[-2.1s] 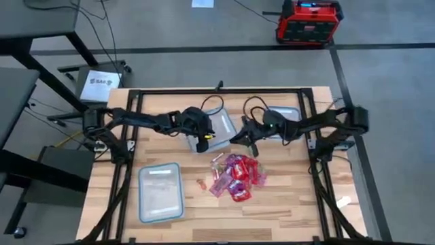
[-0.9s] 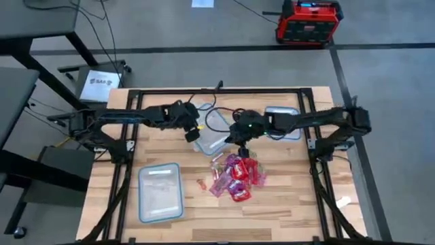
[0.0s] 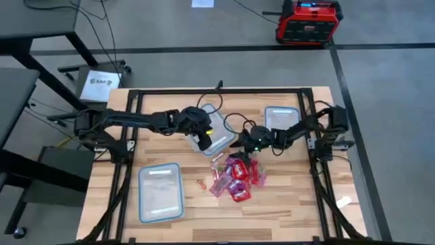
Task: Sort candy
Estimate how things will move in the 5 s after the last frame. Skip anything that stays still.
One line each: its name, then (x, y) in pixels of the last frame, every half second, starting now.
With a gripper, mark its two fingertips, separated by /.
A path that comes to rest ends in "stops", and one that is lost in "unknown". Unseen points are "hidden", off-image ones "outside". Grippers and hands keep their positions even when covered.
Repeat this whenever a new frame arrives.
large clear plastic container: (211, 131) (211, 129) (210, 131) (209, 136) (209, 135) (207, 134) (206, 133) (200, 132) (200, 131) (204, 129) (203, 129)
large blue-rimmed lid: (211, 130) (211, 127) (210, 129) (209, 135) (209, 134) (208, 132) (206, 131) (200, 130) (200, 129) (204, 127) (203, 127)
left gripper: (213, 132)/(213, 129) (221, 137)/(221, 134) (222, 140)/(222, 136) (223, 142)/(223, 139) (224, 142)/(224, 138) (212, 139)/(212, 136) (200, 137)/(200, 133) (205, 127)/(205, 124) (204, 142)/(203, 138) (200, 132)/(200, 129) (204, 132)/(204, 129)
right gripper: (229, 146)/(229, 156) (228, 139)/(226, 148) (227, 144)/(225, 152) (225, 150)/(226, 158) (222, 149)/(225, 158) (220, 146)/(222, 151) (217, 143)/(220, 145) (219, 133)/(221, 142) (216, 125)/(218, 126) (218, 132)/(218, 141) (225, 149)/(225, 157)

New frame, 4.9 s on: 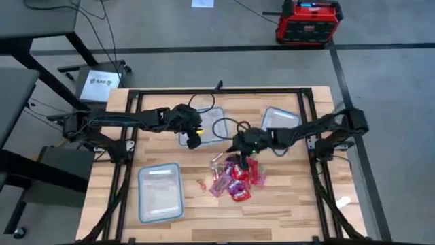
large clear plastic container: (203, 129) (203, 129) (202, 130) (200, 130) (197, 131) (194, 132) (194, 132) (199, 133) (206, 134) (213, 135) (214, 135)
large blue-rimmed lid: (203, 127) (203, 127) (202, 128) (200, 129) (197, 129) (195, 130) (195, 130) (200, 125) (208, 116) (216, 107) (226, 103)
left gripper: (203, 132)/(203, 129) (208, 134)/(208, 130) (211, 135)/(211, 131) (211, 135)/(211, 132) (210, 134)/(210, 130) (204, 133)/(203, 129) (199, 133)/(197, 130) (197, 133)/(196, 129) (196, 131)/(196, 127) (195, 130)/(195, 126) (200, 137)/(200, 133)
right gripper: (225, 151)/(226, 159) (223, 143)/(222, 150) (221, 139)/(219, 145) (219, 144)/(218, 149) (218, 143)/(220, 149) (215, 140)/(215, 147) (211, 140)/(211, 148) (215, 131)/(215, 138) (221, 117)/(222, 122) (228, 103)/(229, 106) (234, 97)/(235, 99)

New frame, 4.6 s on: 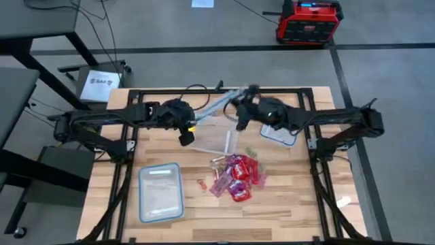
large clear plastic container: (214, 135) (214, 135) (215, 135) (213, 134) (207, 127) (201, 111) (196, 100) (208, 105) (224, 117) (229, 123) (228, 124)
large blue-rimmed lid: (217, 105) (228, 102) (238, 99) (245, 97) (244, 100) (240, 105) (232, 118) (227, 128) stops
left gripper: (195, 129)/(195, 125) (201, 140)/(201, 135) (207, 150)/(207, 145) (209, 154)/(208, 150) (203, 149)/(202, 144) (196, 140)/(195, 133) (191, 133)/(190, 125) (200, 137)/(199, 130) (217, 142)/(218, 137) (221, 141)/(221, 136) (213, 137)/(212, 130)
right gripper: (229, 101)/(230, 103) (235, 96)/(236, 98) (242, 92)/(242, 94) (243, 92)/(244, 94) (238, 98)/(239, 100) (231, 104)/(232, 106) (222, 112)/(224, 115) (241, 102)/(242, 105) (259, 97)/(261, 100) (258, 111)/(260, 114) (253, 128)/(255, 131)

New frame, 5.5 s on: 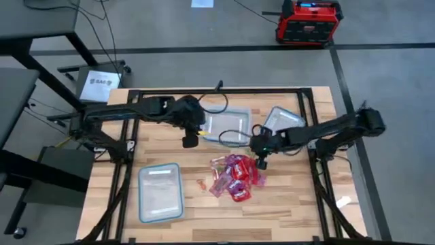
large clear plastic container: (226, 124) (219, 121) (212, 118) (209, 117) (208, 117) (206, 117) (200, 116) (186, 114) (172, 112) stops
large blue-rimmed lid: (226, 127) (219, 125) (212, 122) (209, 121) (208, 120) (206, 120) (200, 119) (187, 117) (173, 116) stops
small container with blue-rimmed lid: (283, 126) (283, 126) (284, 126) (285, 126) (283, 127) (283, 127) (283, 127) (283, 127) (283, 127) (283, 127) (268, 131)
left gripper: (206, 133)/(204, 125) (200, 133)/(198, 127) (195, 133)/(194, 129) (202, 134)/(202, 130) (226, 140)/(228, 137) (237, 139)/(239, 137) (240, 136)/(242, 135) (231, 129)/(233, 127) (220, 123)/(223, 122) (224, 121)/(226, 120) (216, 129)/(213, 127)
right gripper: (247, 145)/(249, 149) (233, 140)/(234, 144) (221, 136)/(222, 138) (235, 127)/(236, 130) (259, 110)/(260, 112) (260, 111)/(261, 113) (261, 113)/(263, 115) (262, 115)/(263, 117) (264, 117)/(265, 119) (262, 125)/(265, 127) (257, 127)/(260, 130)

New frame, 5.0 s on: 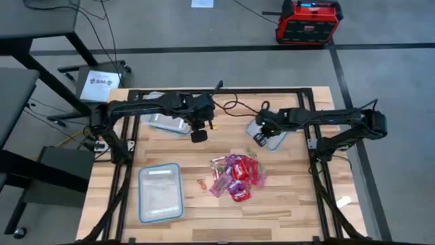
small container with blue-rimmed lid: (268, 131) (252, 134) (245, 134) (245, 133) (242, 130) (239, 123) (237, 119) (238, 118) (236, 120) (232, 125) (231, 125)
green wrapped candy: (251, 152) (245, 154) (240, 154) (237, 153) stops
left gripper: (216, 129)/(213, 127) (230, 133)/(229, 130) (235, 135)/(236, 132) (235, 136)/(235, 133) (235, 133)/(235, 131) (235, 126)/(235, 123) (235, 123)/(236, 120) (236, 123)/(237, 120) (236, 126)/(237, 124) (234, 131)/(236, 130) (233, 132)/(236, 130)
right gripper: (257, 127)/(260, 130) (256, 130)/(258, 132) (255, 135)/(257, 137) (254, 143)/(256, 145) (253, 146)/(254, 149) (250, 143)/(249, 150) (248, 140)/(245, 147) (245, 136)/(242, 142) (247, 132)/(244, 138) (250, 133)/(247, 138) (244, 137)/(243, 142)

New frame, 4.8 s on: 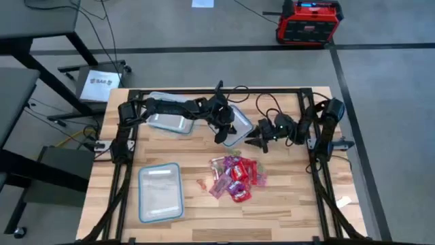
small container with blue-rimmed lid: (231, 126) (232, 123) (227, 123) (224, 125) (224, 122) (226, 118) (231, 122) (234, 125) (234, 125) (234, 125) (234, 129)
left gripper: (233, 133)/(236, 131) (234, 130)/(237, 129) (230, 130)/(233, 128) (223, 126)/(226, 124) (224, 121)/(227, 119) (226, 116)/(230, 114) (232, 125)/(236, 124) (235, 131)/(238, 131) (234, 132)/(237, 131) (233, 129)/(236, 129) (228, 128)/(232, 127)
right gripper: (246, 136)/(244, 142) (242, 139)/(243, 144) (241, 135)/(243, 140) (238, 118)/(237, 124) (243, 121)/(242, 127) (251, 130)/(250, 136) (250, 135)/(248, 142) (248, 138)/(247, 145) (246, 138)/(246, 145) (244, 135)/(245, 142) (247, 126)/(247, 135)

